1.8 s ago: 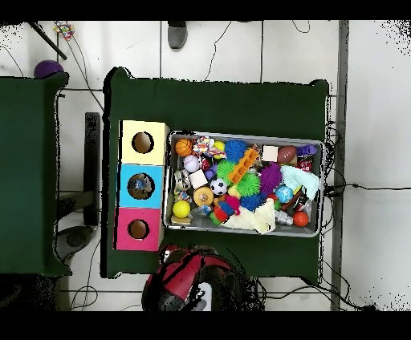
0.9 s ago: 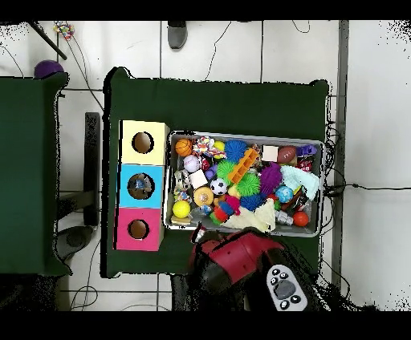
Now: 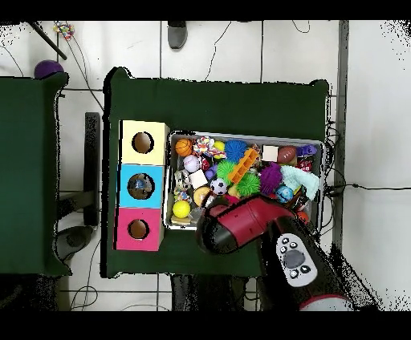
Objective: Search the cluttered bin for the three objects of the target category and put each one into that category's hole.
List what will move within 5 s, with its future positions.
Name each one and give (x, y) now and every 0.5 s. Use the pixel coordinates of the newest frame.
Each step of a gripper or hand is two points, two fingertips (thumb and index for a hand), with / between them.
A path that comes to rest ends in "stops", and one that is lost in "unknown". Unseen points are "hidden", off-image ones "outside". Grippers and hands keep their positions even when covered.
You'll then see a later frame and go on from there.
robot gripper: (213, 191)/(228, 202) (188, 185)/(204, 195) (180, 184)/(196, 194) (199, 187)/(216, 197) (223, 193)/(239, 203) (214, 210)/(233, 214) (200, 209)/(219, 212) (209, 217)/(228, 220) (216, 222)/(236, 226) (221, 225)/(239, 230) (220, 225)/(238, 231)

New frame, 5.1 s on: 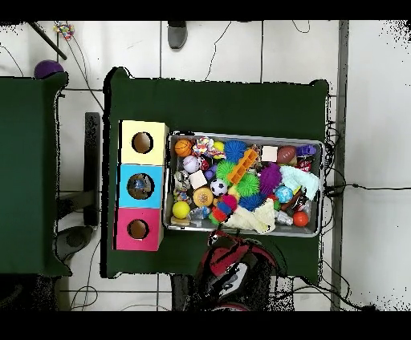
small soccer ball: (218, 187) (218, 187) (218, 187) (218, 187) (218, 187) (218, 187) (218, 187) (218, 187) (218, 187) (218, 187) (228, 187)
robot gripper: (220, 225)/(238, 231) (208, 219)/(225, 227) (202, 215)/(220, 224) (200, 214)/(218, 223) (200, 213)/(218, 222) (201, 211)/(218, 220) (199, 211)/(216, 220) (195, 210)/(212, 220) (194, 201)/(210, 212) (203, 194)/(218, 206) (220, 187)/(235, 199)

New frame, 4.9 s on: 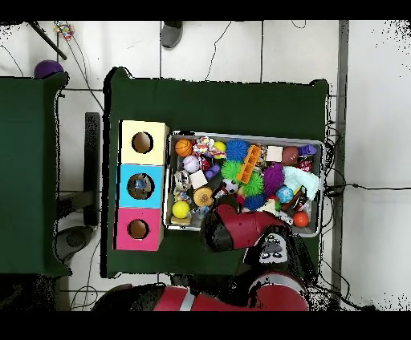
robot gripper: (223, 186)/(238, 198) (210, 190)/(225, 202) (201, 191)/(216, 203) (201, 190)/(216, 203) (204, 189)/(218, 201) (205, 191)/(218, 204) (202, 194)/(216, 208) (195, 199)/(209, 212) (190, 203)/(204, 216) (188, 204)/(202, 218) (192, 211)/(202, 220)

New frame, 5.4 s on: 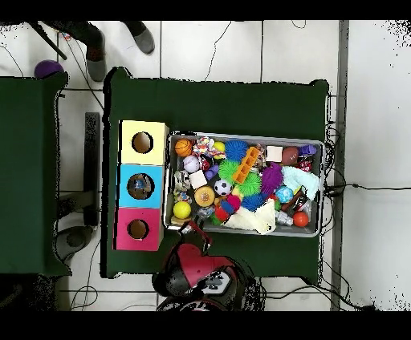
crushed clear plastic bottle: (203, 214) (203, 214) (203, 215) (203, 217) (199, 220) (189, 214) (193, 196) (208, 191) (197, 186) (180, 181) (166, 178)
robot gripper: (195, 216)/(202, 222) (195, 217)/(202, 222) (195, 217)/(202, 223) (195, 220)/(200, 225) (189, 222)/(195, 227) (179, 217)/(185, 222) (183, 202)/(189, 207) (197, 197)/(203, 202) (186, 192)/(191, 198) (169, 188)/(175, 193) (155, 183)/(161, 189)
human hand: outside outside outside outside (41, 45)/(40, 61) outside (15, 46)/(9, 60) outside outside outside outside

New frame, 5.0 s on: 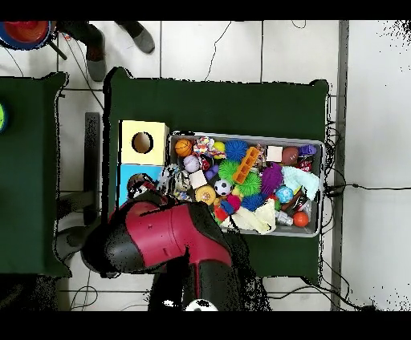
crushed clear plastic bottle: (166, 178) (151, 171) (152, 170) (158, 172) (158, 176) (148, 183) (148, 188) (144, 202) (123, 215) (120, 212) (135, 197)
robot gripper: (155, 183)/(161, 189) (141, 177)/(147, 182) (142, 175)/(148, 181) (148, 177)/(153, 182) (149, 183)/(155, 188) (140, 189)/(146, 194) (141, 195)/(147, 199) (136, 208)/(143, 212) (116, 221)/(122, 225) (114, 217)/(121, 221) (129, 204)/(135, 208)

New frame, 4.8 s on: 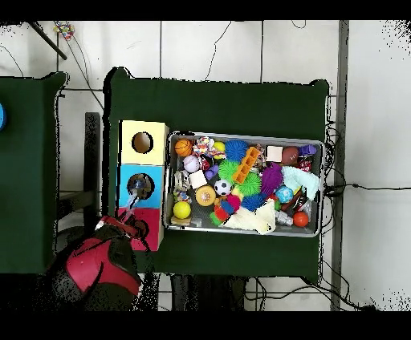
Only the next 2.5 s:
crushed clear plastic bottle: (133, 198) (141, 195) (137, 192) (132, 189) (137, 187) (140, 187)
robot gripper: (127, 205)/(133, 209) (134, 200)/(140, 204) (129, 197)/(136, 201) (124, 194)/(131, 198) (122, 190)/(136, 198) (126, 189)/(144, 198)

